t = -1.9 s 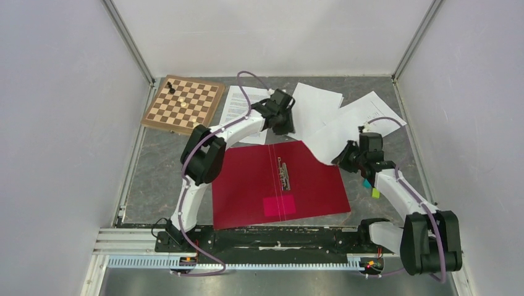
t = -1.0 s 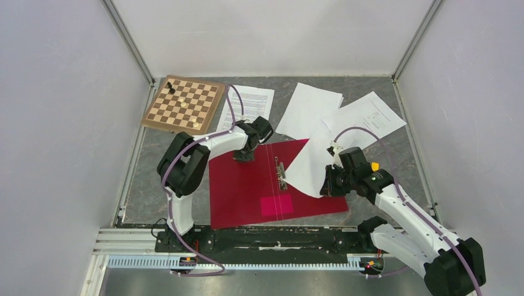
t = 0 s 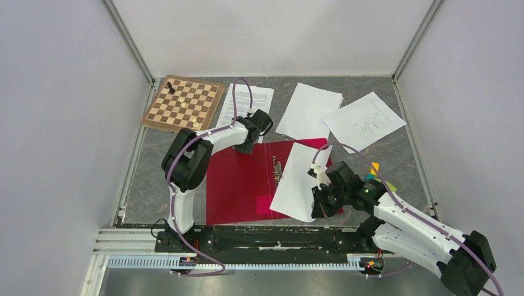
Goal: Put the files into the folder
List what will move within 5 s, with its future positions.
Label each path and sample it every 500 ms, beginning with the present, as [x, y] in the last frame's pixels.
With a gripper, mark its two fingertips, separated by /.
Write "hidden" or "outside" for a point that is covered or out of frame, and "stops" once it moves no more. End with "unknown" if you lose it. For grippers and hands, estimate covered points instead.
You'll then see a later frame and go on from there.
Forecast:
robot's left gripper: [238, 150]/[238, 150] [243, 149]/[243, 149] [249, 150]/[249, 150] [251, 154]/[255, 154] [259, 157]/[263, 157] [254, 163]/[258, 163] [259, 157]/[262, 157] [259, 156]/[263, 156] [271, 138]/[275, 138] [272, 141]/[276, 141] [271, 142]/[275, 142]
robot's right gripper: [312, 216]/[312, 216] [306, 212]/[306, 212] [307, 211]/[320, 204] [314, 210]/[337, 208] [325, 169]/[348, 176] [317, 154]/[337, 160] [303, 154]/[324, 157] [311, 154]/[332, 158] [339, 145]/[355, 155] [348, 152]/[355, 162] [354, 149]/[357, 157]

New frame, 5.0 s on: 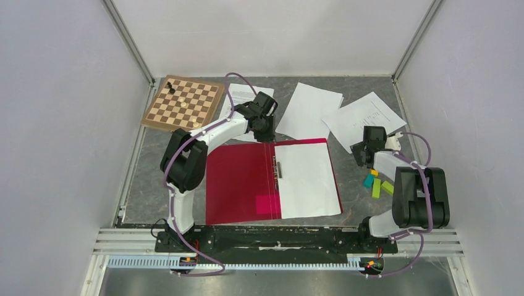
sheet with sparse text: [364, 122] [364, 121] [360, 117] [334, 134] [321, 157] [319, 166] [316, 173] [311, 177] [306, 177] stops
robot's left gripper: [271, 142]/[275, 142] [271, 142]/[275, 142] [265, 142]/[268, 141] [251, 158]/[252, 158] [243, 160]/[243, 160] [242, 154]/[242, 154] stops
robot's right gripper: [354, 150]/[356, 156] [352, 151]/[353, 152] [347, 134]/[348, 134] [330, 153]/[331, 153] [334, 191]/[334, 191] [332, 200]/[332, 200] [326, 208]/[326, 208] [327, 212]/[327, 212] [325, 211]/[326, 211] [333, 210]/[333, 210] [328, 209]/[329, 209]

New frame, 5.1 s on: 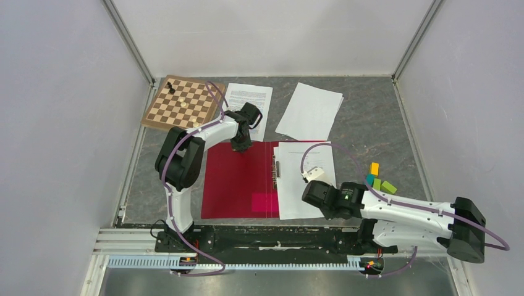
thin stack of blank sheets: [309, 112] [309, 112] [309, 112] [309, 112] [309, 112] [309, 112] [309, 112] [309, 112] [306, 111] [299, 107] [296, 109]
robot's left gripper: [241, 151]/[241, 151] [246, 152]/[246, 152] [245, 165]/[248, 164] [248, 174]/[250, 174] [249, 174]/[250, 174] [250, 174]/[252, 174] [268, 124]/[276, 122] [274, 114]/[286, 113] [279, 112]/[290, 110] [281, 112]/[293, 110] [286, 116]/[291, 113]
robot's right gripper: [329, 208]/[329, 208] [316, 171]/[339, 171] [311, 160]/[334, 160] [313, 167]/[334, 167] [308, 169]/[330, 168] [309, 170]/[331, 169] [319, 142]/[340, 147] [316, 123]/[335, 130] [313, 113]/[330, 120] [301, 108]/[317, 114] [298, 110]/[314, 117]

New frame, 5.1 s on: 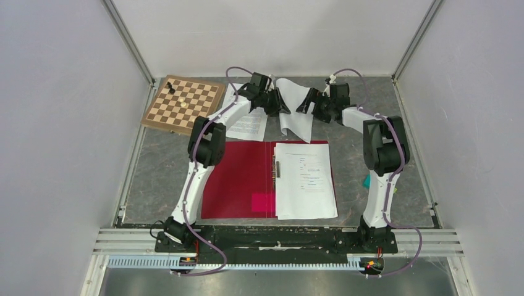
thin stack of blank sheets: [296, 109] [298, 97] [300, 87] [303, 87] [304, 94] [301, 106] [292, 126] [278, 139] [285, 155] [298, 172] [305, 178]
robot's left gripper: [286, 114]/[290, 112] [290, 95]/[291, 94] [291, 90]/[292, 89] [291, 88]/[291, 87] [291, 97]/[291, 96] [292, 109]/[293, 109] [258, 144]/[268, 141] [235, 168]/[235, 168] [232, 173]/[232, 173] stops
robot's right gripper: [298, 110]/[314, 116] [312, 95]/[326, 102] [315, 98]/[321, 105] [319, 92]/[321, 98] [318, 97]/[321, 100] [314, 106]/[316, 108] [300, 126]/[300, 126] [277, 137]/[278, 137] [308, 173]/[309, 173] [320, 168]/[320, 168] [325, 176]/[326, 176]

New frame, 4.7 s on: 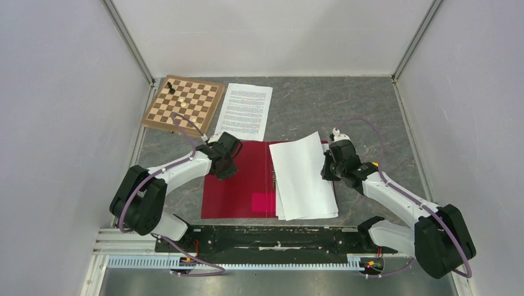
robot's right gripper: [322, 172]/[322, 172] [326, 177]/[326, 177] [329, 177]/[330, 177] [321, 179]/[321, 179] [316, 175]/[331, 177] [314, 173]/[334, 174] [310, 172]/[330, 172] [316, 164]/[336, 166] [324, 167]/[333, 169] [323, 167]/[330, 169] [325, 164]/[334, 166]

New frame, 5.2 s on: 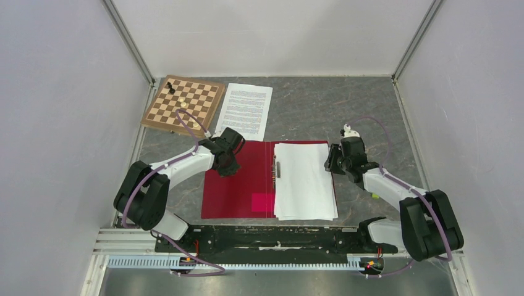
sheet with dense text: [244, 112] [244, 112] [244, 112] [244, 112] [244, 112] [244, 112] [243, 112] [247, 112] [262, 108] [268, 107] [268, 107]
robot's left gripper: [233, 173]/[233, 173] [233, 172]/[233, 172] [233, 172]/[233, 172] [235, 169]/[235, 169] [234, 126]/[241, 123] [221, 114]/[234, 112] [218, 118]/[232, 117] [219, 119]/[233, 117] [244, 122]/[256, 119] [243, 120]/[256, 116] [239, 108]/[251, 101]
robot's right gripper: [325, 164]/[333, 165] [325, 163]/[333, 164] [324, 161]/[328, 162] [322, 161]/[329, 162] [311, 143]/[330, 145] [294, 131]/[313, 131] [288, 130]/[306, 131] [286, 132]/[304, 132] [280, 121]/[297, 122] [282, 116]/[299, 117] [280, 103]/[298, 104]

